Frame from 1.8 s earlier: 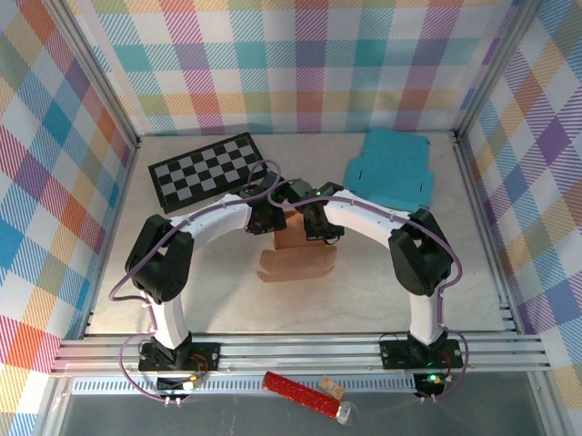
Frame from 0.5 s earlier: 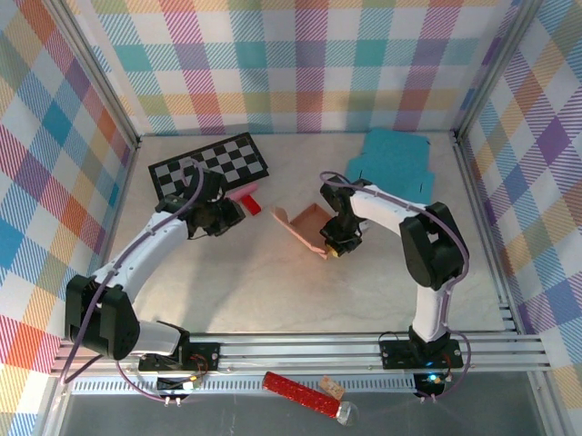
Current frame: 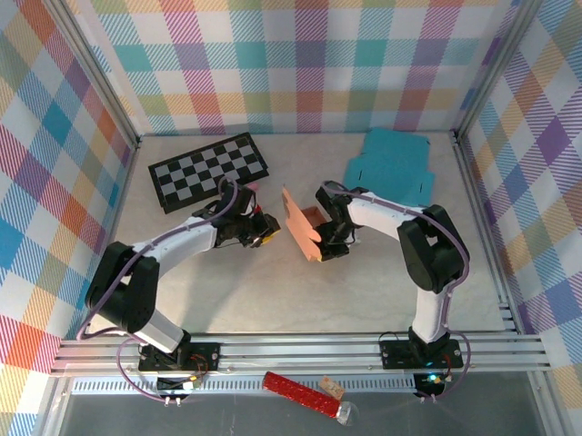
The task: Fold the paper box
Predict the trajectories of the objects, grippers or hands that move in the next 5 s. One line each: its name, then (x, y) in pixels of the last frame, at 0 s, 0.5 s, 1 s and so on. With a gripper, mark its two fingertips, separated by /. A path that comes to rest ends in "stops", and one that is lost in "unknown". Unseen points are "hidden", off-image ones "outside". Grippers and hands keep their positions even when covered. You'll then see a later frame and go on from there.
orange paper box: (308, 226) (307, 232) (307, 232) (307, 233) (308, 233) (315, 233) (316, 218) (325, 235) stops
robot's left gripper: (271, 236)/(277, 230) (278, 235)/(284, 230) (278, 235)/(284, 230) (280, 231)/(286, 226) (280, 232)/(286, 226) (265, 227)/(276, 219) (254, 228)/(266, 225) (257, 229)/(269, 230) (273, 228)/(285, 232) (284, 217)/(295, 223) (289, 222)/(297, 227)
robot's right gripper: (319, 257)/(319, 259) (315, 254)/(319, 262) (313, 206)/(327, 218) (283, 214)/(298, 213) (288, 221)/(295, 220) (302, 209)/(302, 210) (323, 190)/(323, 191) (326, 200)/(328, 206) (331, 182)/(345, 197) (350, 191)/(368, 190) (349, 215)/(363, 208)

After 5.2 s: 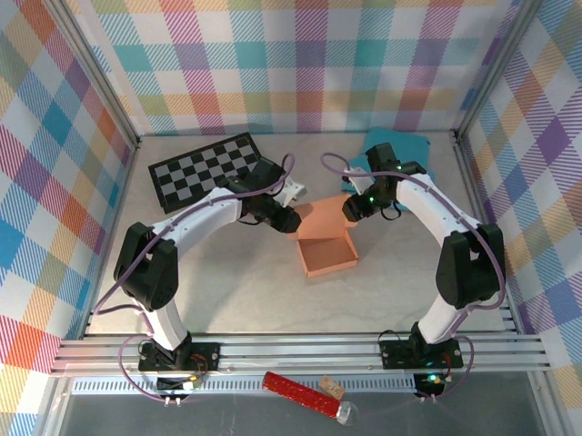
orange paper box: (325, 234) (325, 232) (322, 229) (319, 226) (319, 226) (311, 220) (304, 213) (302, 212) (300, 211) (300, 213) (302, 219)
robot's left gripper: (291, 222)/(297, 227) (294, 222)/(297, 224) (294, 217)/(295, 218) (287, 213)/(292, 215) (287, 216)/(290, 217) (287, 216)/(287, 216) (278, 200)/(279, 200) (277, 193)/(278, 193) (276, 202)/(276, 202) (277, 207)/(278, 207) (278, 210)/(278, 210)
robot's right gripper: (348, 215)/(360, 208) (350, 211)/(355, 208) (349, 206)/(349, 206) (344, 205)/(345, 205) (344, 205)/(344, 204) (341, 206)/(341, 205) (329, 199)/(330, 198) (322, 194)/(323, 194) (320, 201)/(321, 201) (316, 214)/(341, 219) (333, 180)/(352, 204)

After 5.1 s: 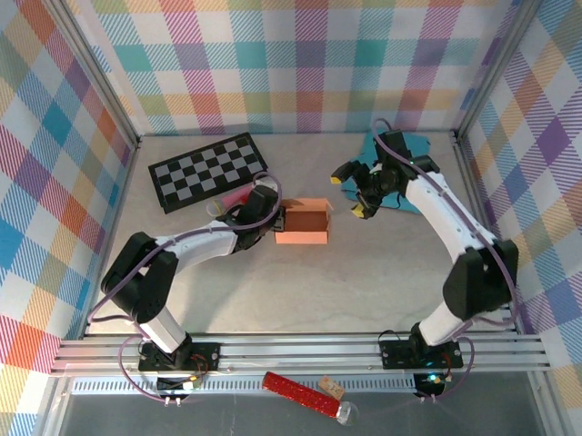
orange paper box: (303, 221) (304, 230) (306, 239) (307, 249) (308, 249) (308, 250) (308, 250) (308, 251) (313, 260) stops
robot's left gripper: (278, 212)/(278, 212) (279, 219)/(279, 219) (281, 229)/(285, 230) (277, 244)/(284, 245) (272, 253)/(284, 254) (267, 243)/(284, 243) (269, 186)/(285, 181) (278, 229)/(292, 227) (280, 242)/(294, 239) stops
robot's right gripper: (333, 184)/(351, 208) (321, 199)/(336, 223) (322, 223)/(334, 243) (319, 239)/(332, 257) (321, 242)/(335, 259) (322, 236)/(338, 256) (326, 233)/(343, 254) (322, 242)/(338, 263) (322, 250)/(339, 269) (326, 254)/(344, 268) (329, 260)/(340, 268)

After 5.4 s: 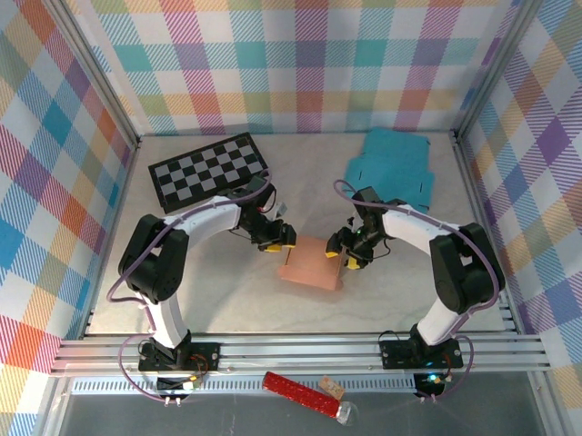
orange paper box: (314, 263) (314, 261) (315, 260) (311, 255) (311, 254) (312, 251) (314, 247) (315, 243) (316, 243) (313, 244) (303, 248)
robot's left gripper: (281, 249)/(294, 247) (287, 254)/(294, 253) (289, 254)/(293, 253) (284, 253)/(287, 252) (282, 253)/(287, 252) (275, 241)/(282, 240) (287, 236)/(296, 248) (291, 233)/(298, 252) (298, 234)/(304, 254) (303, 235)/(308, 252) (301, 239)/(305, 249)
robot's right gripper: (329, 256)/(344, 265) (327, 257)/(347, 269) (326, 256)/(346, 270) (319, 248)/(336, 261) (318, 243)/(327, 253) (319, 241)/(326, 250) (327, 227)/(332, 240) (326, 228)/(331, 241) (327, 230)/(331, 243) (327, 230)/(332, 243) (328, 226)/(336, 249)

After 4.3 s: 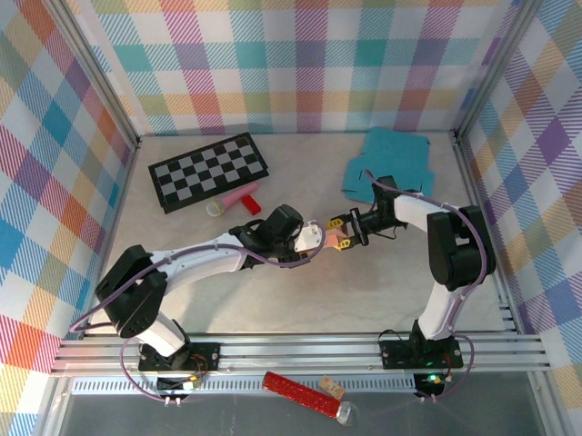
orange paper box: (316, 243) (307, 246) (298, 250) (288, 254) (288, 256) (288, 257) (287, 258) (288, 257) (289, 255) stops
robot's left gripper: (300, 234)/(306, 255) (305, 237)/(308, 248) (294, 244)/(297, 254) (275, 255)/(280, 268) (273, 255)/(279, 269) (274, 255)/(281, 269) (276, 256)/(282, 270) (276, 256)/(283, 270) (276, 254)/(282, 268) (276, 251)/(282, 263) (276, 249)/(283, 261)
robot's right gripper: (327, 230)/(331, 243) (328, 228)/(333, 246) (337, 219)/(347, 243) (343, 228)/(355, 239) (330, 244)/(343, 241) (318, 249)/(329, 241) (314, 242)/(321, 235) (314, 239)/(315, 237) stops

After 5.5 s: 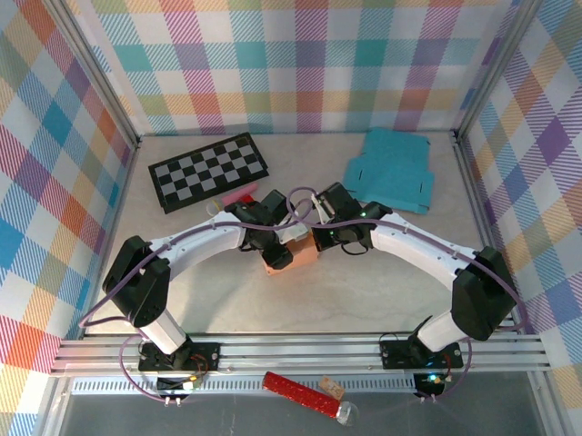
robot's left gripper: (275, 246)/(284, 260) (274, 242)/(285, 256) (272, 238)/(286, 253) (249, 232)/(265, 237) (249, 245)/(261, 248) (257, 242)/(263, 243) (260, 243)/(264, 244) (261, 244)/(263, 245) (264, 244)/(264, 244) stops

